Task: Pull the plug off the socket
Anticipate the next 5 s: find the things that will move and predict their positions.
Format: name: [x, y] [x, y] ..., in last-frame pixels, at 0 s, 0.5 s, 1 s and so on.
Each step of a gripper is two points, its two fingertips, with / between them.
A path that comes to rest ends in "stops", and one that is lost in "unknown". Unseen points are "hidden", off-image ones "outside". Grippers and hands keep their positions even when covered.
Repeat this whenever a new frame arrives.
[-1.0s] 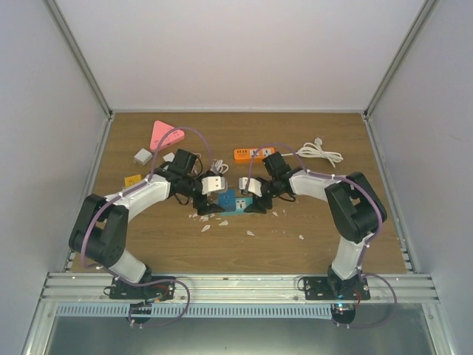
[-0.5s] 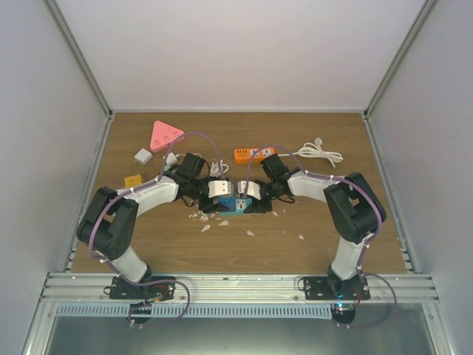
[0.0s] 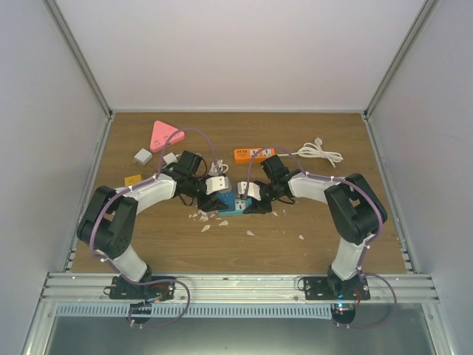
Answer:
blue cube plug: [226, 200] [226, 200] [226, 197] [215, 189] [208, 185] [185, 185] [160, 187] [147, 200] stops
teal power strip: [239, 206] [239, 206] [239, 206] [252, 198] [282, 190] [296, 186] [298, 186] [299, 186] [298, 185] stops
robot's left gripper: [226, 193]/[227, 208] [225, 193]/[226, 209] [226, 189]/[227, 205] [214, 182]/[217, 197] [208, 175]/[211, 190] [182, 175]/[186, 190] [157, 182]/[161, 196] [147, 194]/[148, 210] [152, 182]/[155, 206] [193, 154]/[196, 179] [224, 147]/[228, 170]
robot's right gripper: [245, 212]/[244, 200] [244, 212]/[243, 200] [245, 212]/[244, 200] [256, 205]/[256, 193] [289, 193]/[290, 182] [301, 194]/[302, 183] [302, 194]/[304, 182] [302, 193]/[304, 182] [302, 192]/[304, 180] [299, 170]/[302, 153] [301, 162]/[306, 148]

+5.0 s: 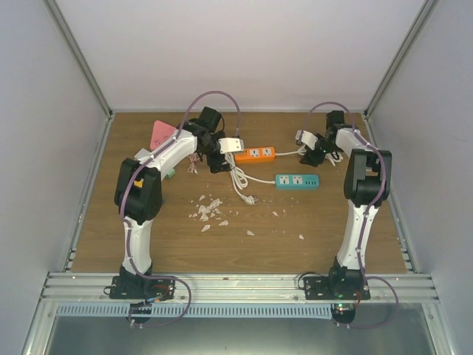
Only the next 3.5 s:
teal power strip: [297, 181] [297, 181] [297, 181] [298, 181] [321, 185] [330, 187] stops
robot's left gripper: [226, 147]/[230, 171] [228, 152]/[232, 173] [222, 157]/[228, 178] [222, 153]/[228, 175] [219, 151]/[226, 173] [203, 141]/[213, 160] [160, 132]/[174, 144] [154, 160]/[172, 168]
robot's right gripper: [301, 162]/[306, 149] [315, 164]/[322, 152] [295, 178]/[299, 157] [290, 187]/[290, 174] [315, 190]/[317, 180] [326, 184]/[331, 166] [321, 157]/[332, 135] [310, 172]/[324, 155]

